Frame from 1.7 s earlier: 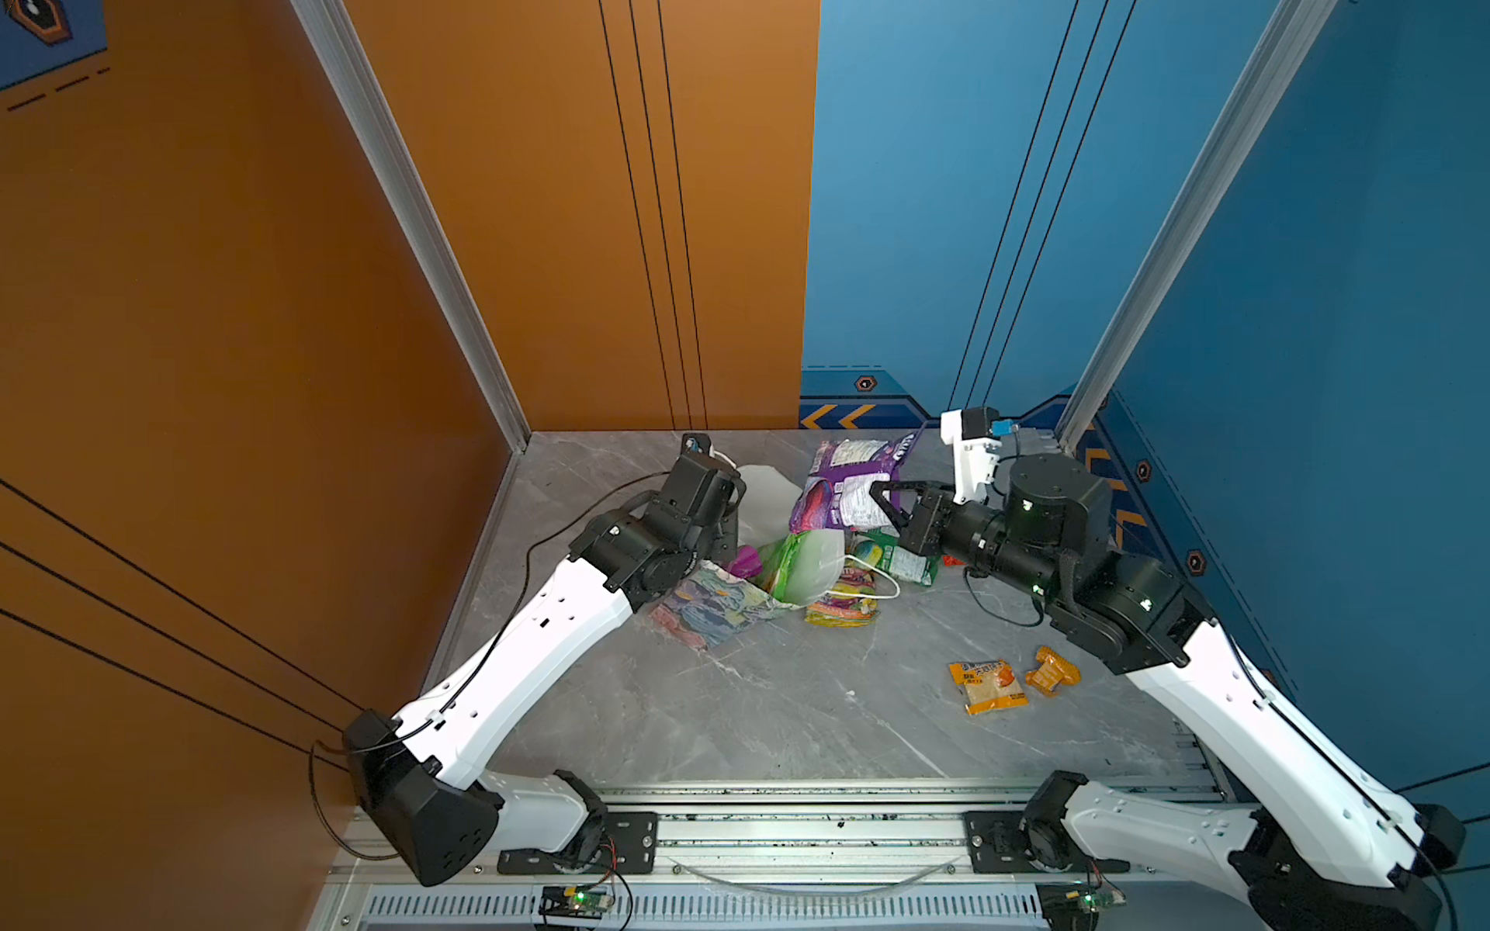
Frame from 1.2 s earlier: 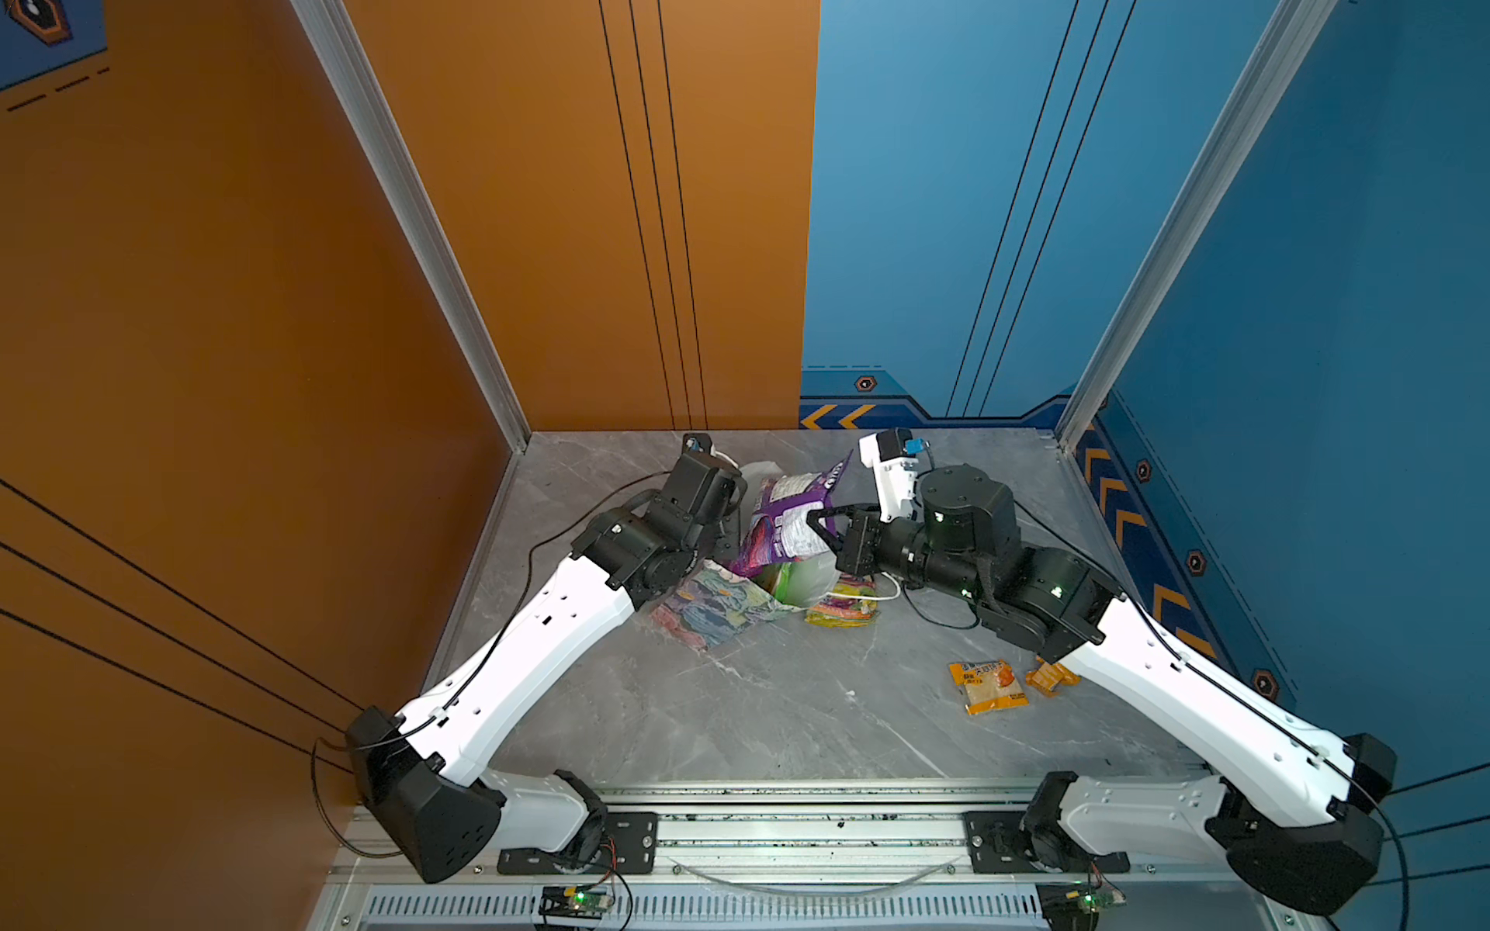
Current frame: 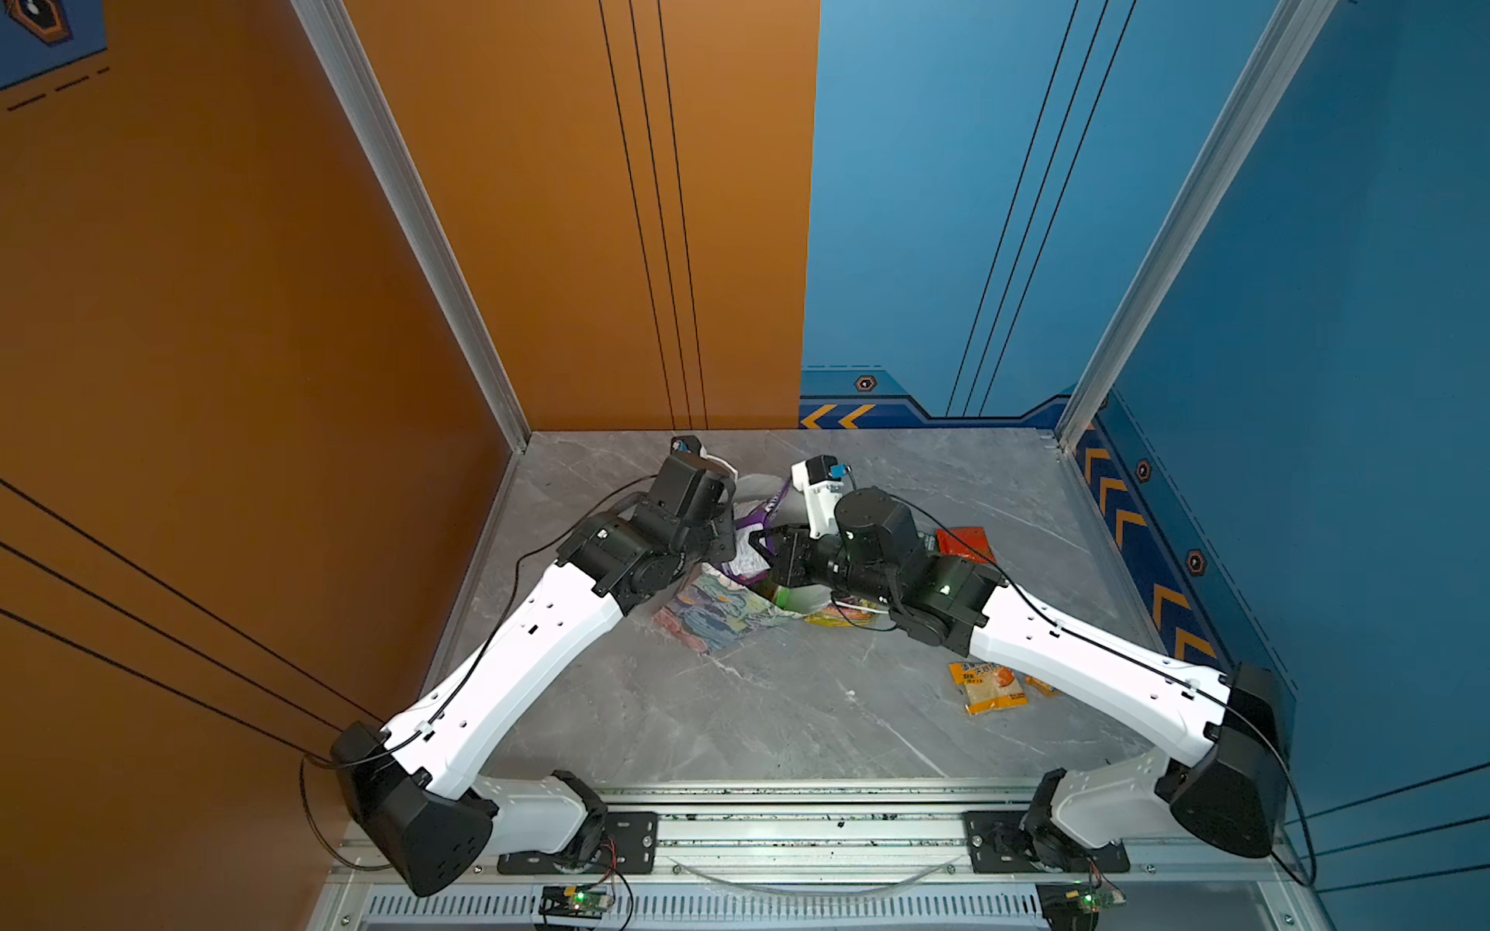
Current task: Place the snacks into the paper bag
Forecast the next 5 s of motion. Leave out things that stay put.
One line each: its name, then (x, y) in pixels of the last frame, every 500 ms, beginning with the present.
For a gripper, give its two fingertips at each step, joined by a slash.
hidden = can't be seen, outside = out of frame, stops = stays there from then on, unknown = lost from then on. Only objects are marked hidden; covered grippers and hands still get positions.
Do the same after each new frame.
patterned paper bag: (740, 570) (738, 571) (736, 573) (738, 578) (738, 580) (733, 575) (729, 577) (716, 575) (704, 573) stops
purple and white snack bag: (752, 542) (740, 553) (729, 563) (723, 569) (720, 572) (715, 573) hidden hidden (666, 575) stops
robot's left gripper: (713, 523)/(713, 523) (713, 523)/(713, 523) (711, 523)/(711, 523) (713, 526)/(713, 526) (712, 525)/(712, 525) (713, 526)/(713, 526) (705, 523)/(705, 523) (676, 522)/(677, 522) (639, 534)/(639, 534) (629, 532)/(629, 532) (624, 533)/(624, 533)
robot's right gripper: (752, 539)/(754, 539) (730, 557)/(733, 556) (721, 563)/(723, 563) (710, 562)/(712, 563) (711, 562)/(715, 563) (710, 559)/(715, 560) (702, 561)/(722, 563) (732, 528)/(759, 528) (856, 498)/(889, 508) (867, 550)/(903, 566) (840, 584)/(881, 594)

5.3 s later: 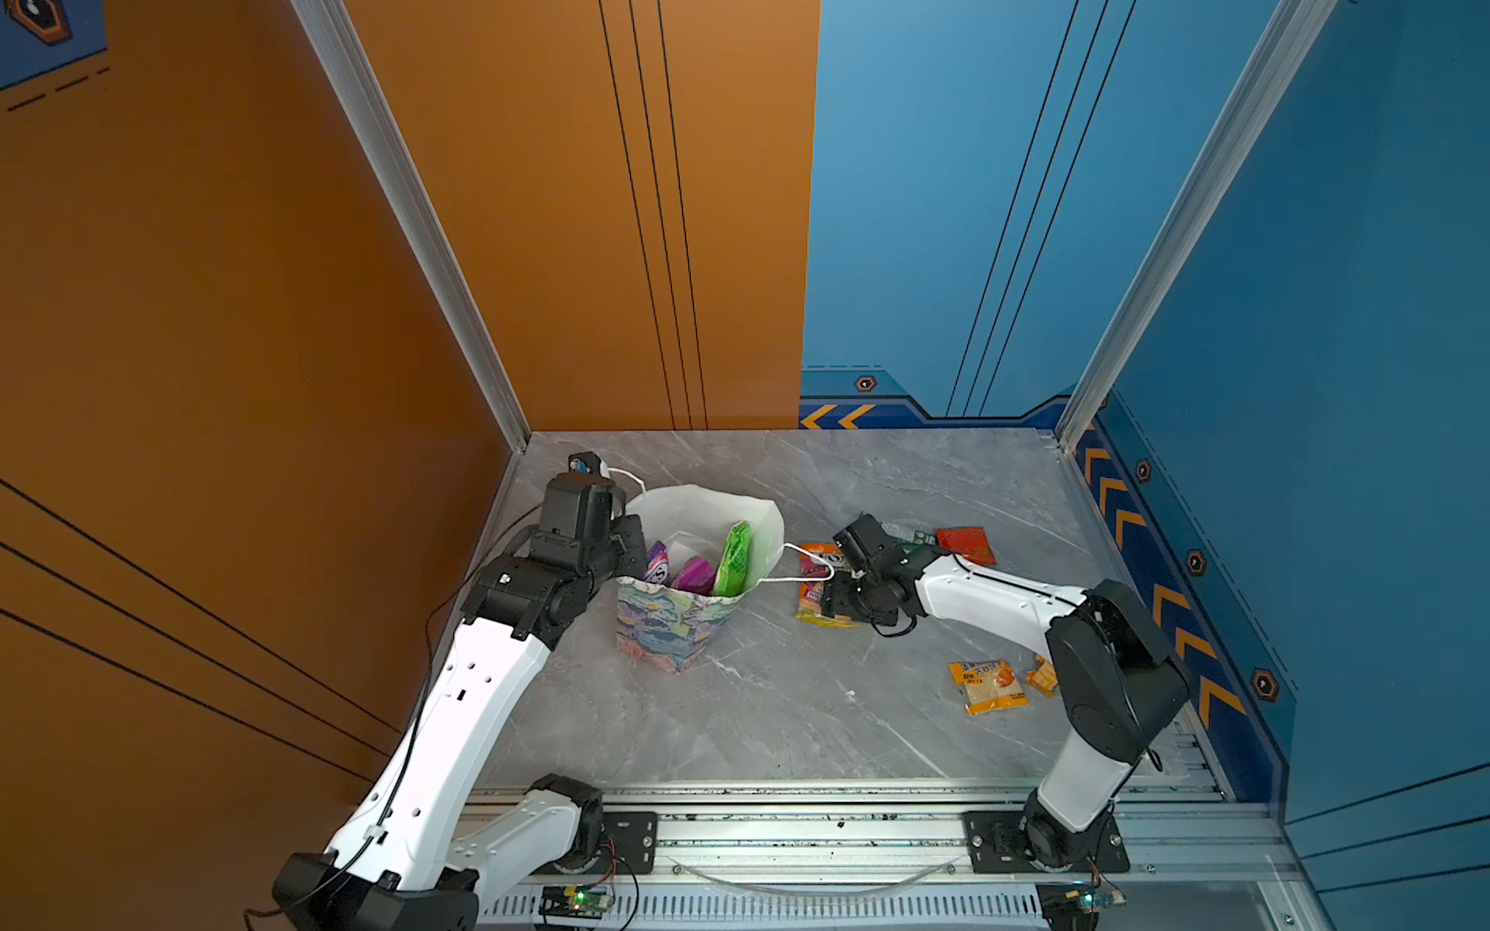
orange and pink candy bag: (831, 584) (819, 585) (810, 587) (805, 594) (792, 614) (794, 612) (791, 614) (792, 617) (819, 610) (844, 572) (862, 526)
robot's right gripper: (823, 604)/(861, 611) (771, 624)/(806, 626) (824, 575)/(864, 581) (815, 592)/(849, 595) (804, 603)/(842, 606) (813, 590)/(849, 597) (792, 601)/(823, 604) (810, 610)/(814, 611) (834, 607)/(834, 607) (857, 570)/(857, 570) (885, 507)/(886, 507)

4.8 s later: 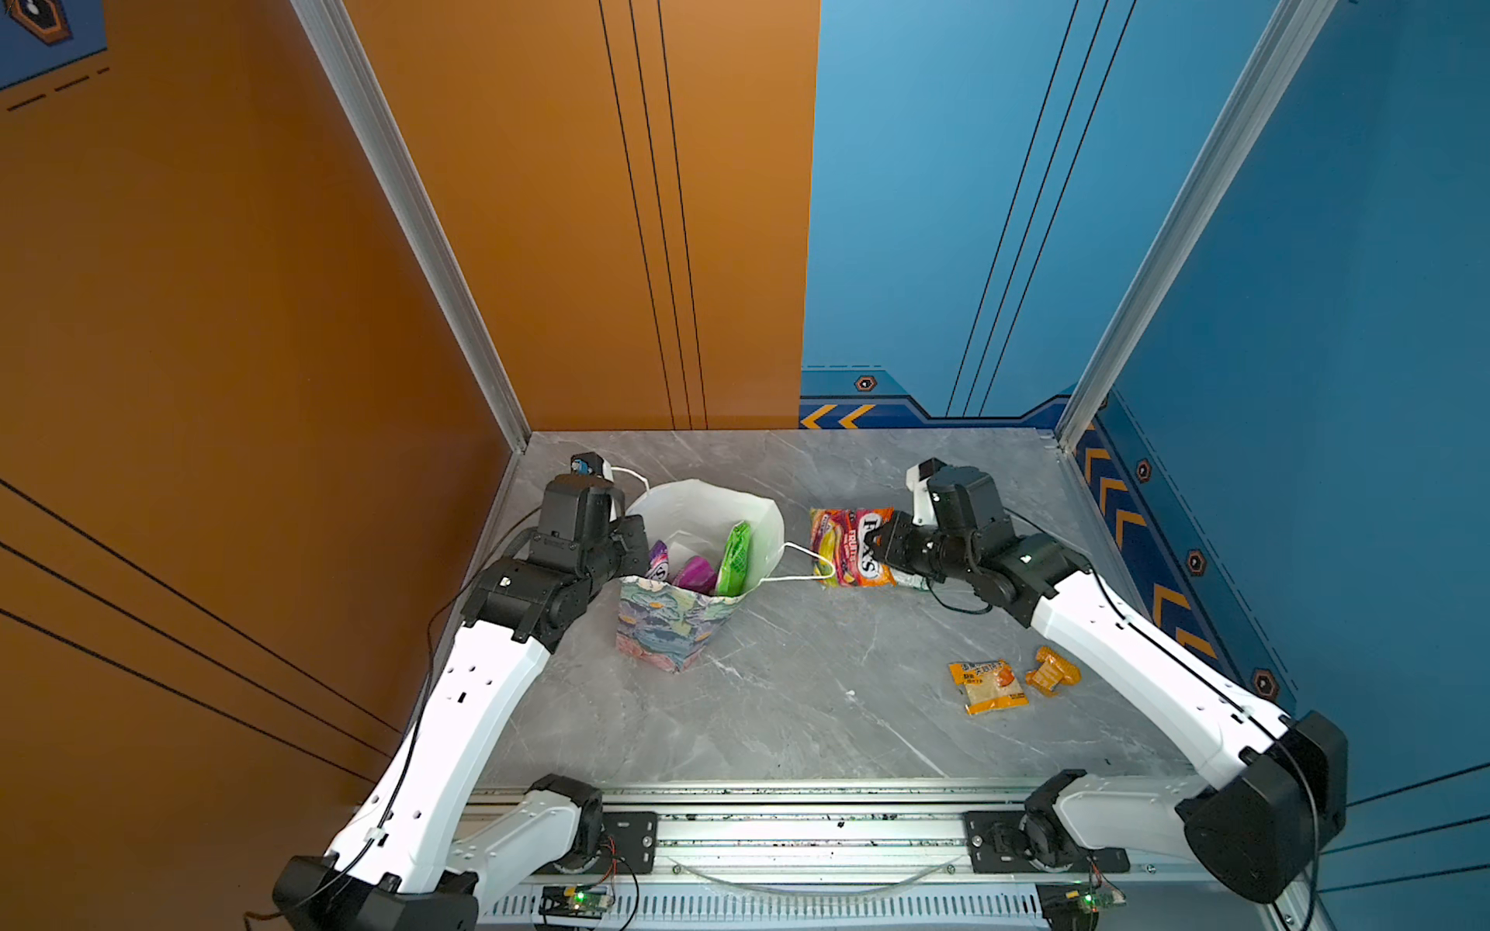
patterned paper bag: (694, 570) (699, 568) (717, 575) (736, 584) (761, 598) (751, 595) (736, 591) (724, 591) (717, 591) (711, 589) (722, 598)
orange and pink candy bag: (854, 547) (873, 493) (805, 531) (782, 554) (771, 559) (755, 566) (736, 573) (724, 573) (715, 573) (721, 563) (750, 561)
robot's left gripper: (629, 532)/(629, 532) (641, 527)/(641, 527) (676, 527)/(676, 527) (696, 537)/(697, 537) (716, 545)/(716, 545) (711, 538)/(711, 538) (696, 536)/(696, 536) (688, 541)/(688, 541) (681, 542)/(681, 542) stops
robot's right gripper: (867, 539)/(868, 539) (891, 494)/(892, 494) (830, 529)/(831, 529) (802, 550)/(803, 550) (790, 544)/(791, 545) (765, 555)/(766, 555) (734, 549)/(734, 549) (720, 550)/(721, 550) (706, 552)/(707, 552) (722, 551)/(723, 552) (762, 544)/(762, 545)

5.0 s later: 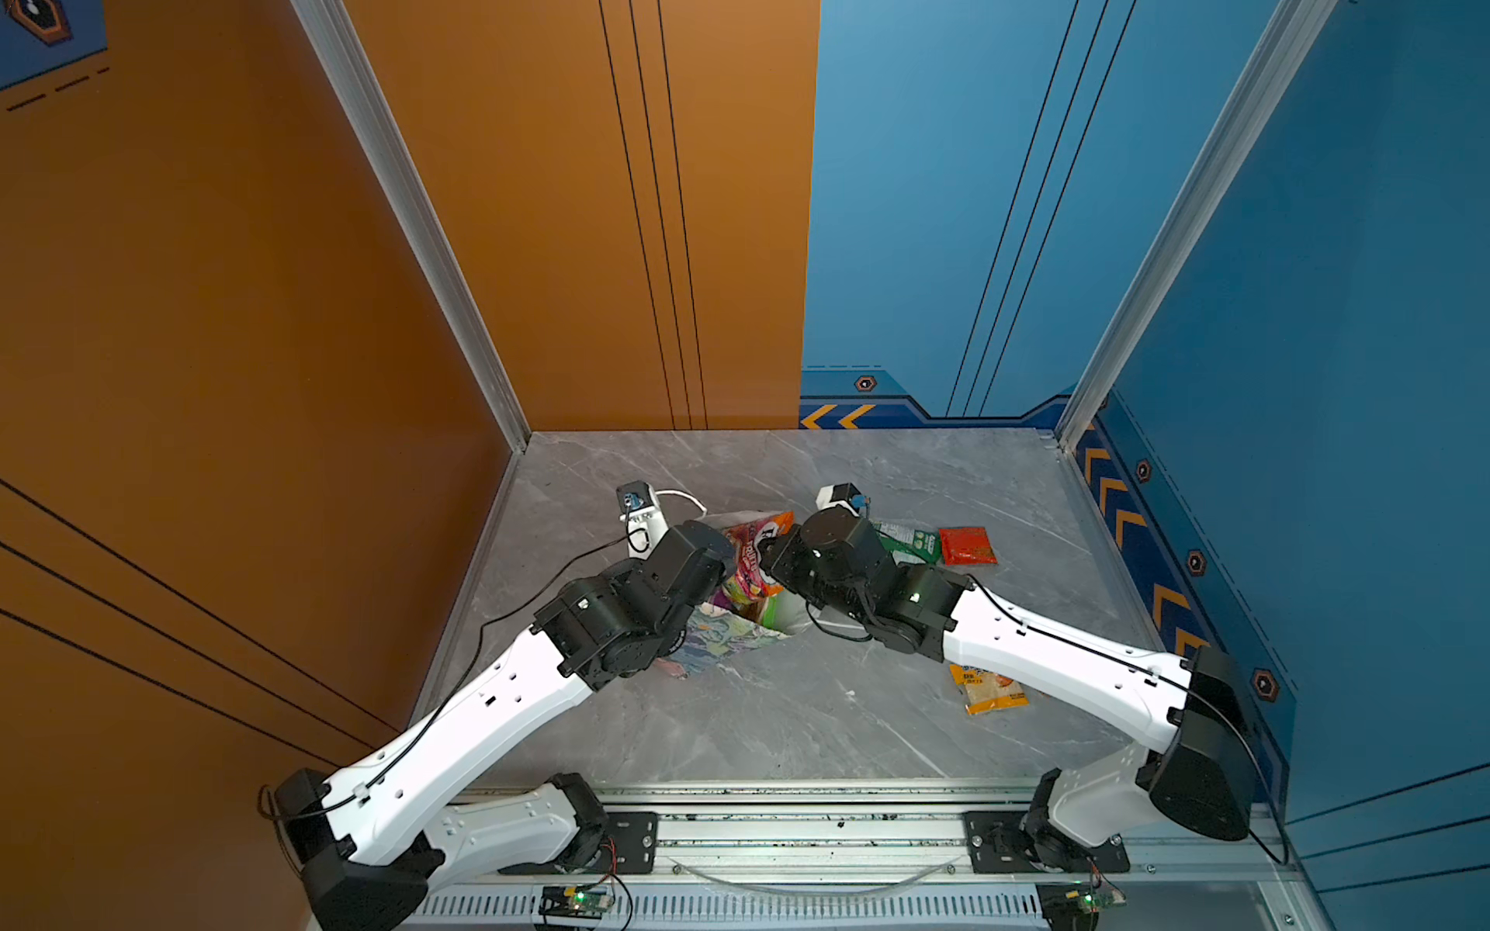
patterned paper bag: (722, 598) (724, 598) (715, 596) (702, 586) (690, 578) (682, 573) stops
orange and pink candy bag: (750, 561) (738, 552) (724, 554) (704, 556) (686, 557) (682, 542) stops
green and white snack bag: (894, 554) (894, 554) (894, 554) (894, 554) (894, 554) (894, 554) (894, 554) (894, 554) (892, 554) (874, 584) (857, 614)
robot's left gripper: (674, 547)/(674, 547) (689, 547)/(689, 547) (680, 545)/(681, 545) (663, 538)/(663, 538) (618, 534)/(618, 534) (614, 536)/(614, 536) stops
robot's right gripper: (762, 544)/(762, 545) (734, 528)/(735, 529) (709, 535)/(709, 535) (689, 515)/(708, 535) (684, 497)/(719, 515) (780, 485)/(822, 490) (917, 532)/(959, 550) (892, 517)/(933, 528) (886, 529)/(924, 537) (853, 575)/(893, 578) (877, 574)/(917, 584)

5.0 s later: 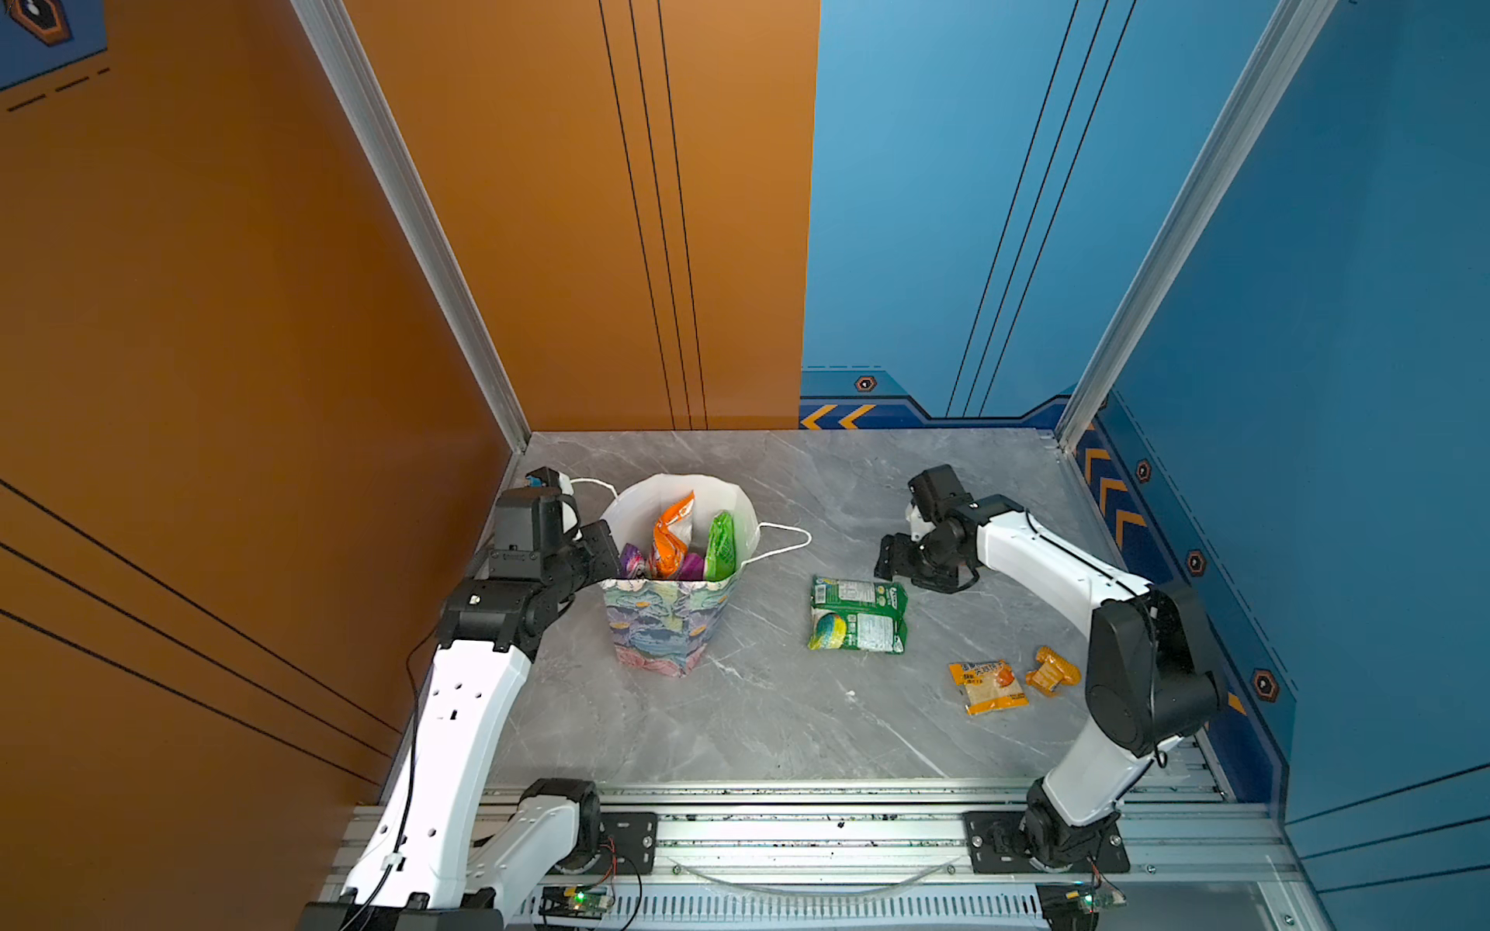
patterned paper bag: (675, 573) (675, 573) (675, 573) (675, 573) (675, 573) (675, 573) (675, 573) (677, 573) (685, 576) (695, 581) (715, 588)
green and white snack bag: (857, 614) (857, 614) (857, 614) (856, 614) (855, 612) (860, 606) (904, 583) (886, 521) (821, 520) (748, 536) (742, 549)
robot's left gripper: (606, 541)/(606, 541) (606, 541)/(606, 541) (606, 541)/(606, 541) (606, 541)/(606, 541) (606, 541)/(606, 541) (606, 541)/(606, 541) (606, 541)/(606, 541) (606, 543)/(606, 542) (618, 549)/(618, 549) (642, 546)/(642, 546) (666, 542)/(666, 542)
robot's right gripper: (877, 574)/(917, 584) (890, 601)/(926, 619) (875, 605)/(911, 621) (861, 616)/(898, 628) (866, 615)/(880, 620) (877, 607)/(882, 609) (929, 584)/(933, 586) (912, 533)/(917, 535) (863, 461)/(868, 462) (766, 525)/(770, 524) (767, 544)/(772, 544)

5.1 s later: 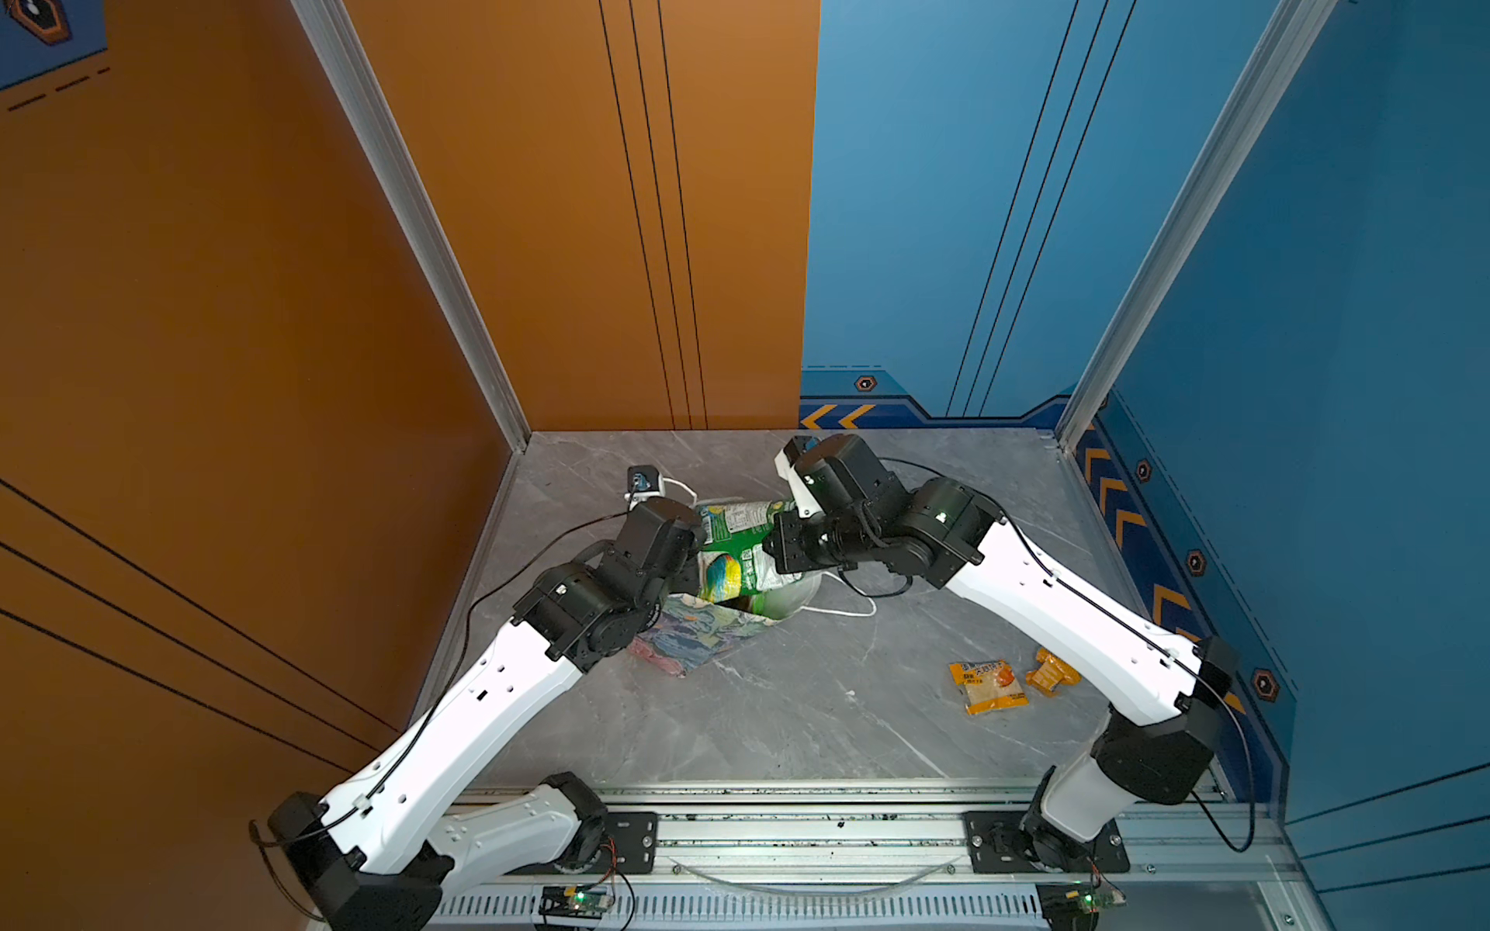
patterned paper bag: (719, 589) (731, 593) (733, 594) (720, 587) (709, 583) (702, 581) (698, 579) (690, 577) (682, 575) stops
green and white snack bag: (743, 552) (740, 556) (725, 561) (700, 565) (685, 566) (678, 565) (674, 561) (665, 555) (659, 547) stops
robot's left gripper: (668, 542)/(669, 542) (679, 545)/(679, 545) (684, 545)/(684, 545) (674, 540)/(674, 540) (662, 541)/(663, 541) (657, 540)/(657, 540) (643, 536)/(643, 536) (620, 535)/(620, 535) (614, 537)/(614, 537) stops
robot's right gripper: (766, 546)/(771, 545) (764, 551)/(769, 551) (723, 554)/(728, 554) (692, 550)/(697, 551) (674, 551)/(679, 552) (659, 548)/(676, 551) (653, 542)/(693, 546) (693, 502)/(736, 502) (866, 499)/(914, 507) (951, 564)/(999, 590) (978, 621)/(1027, 660)

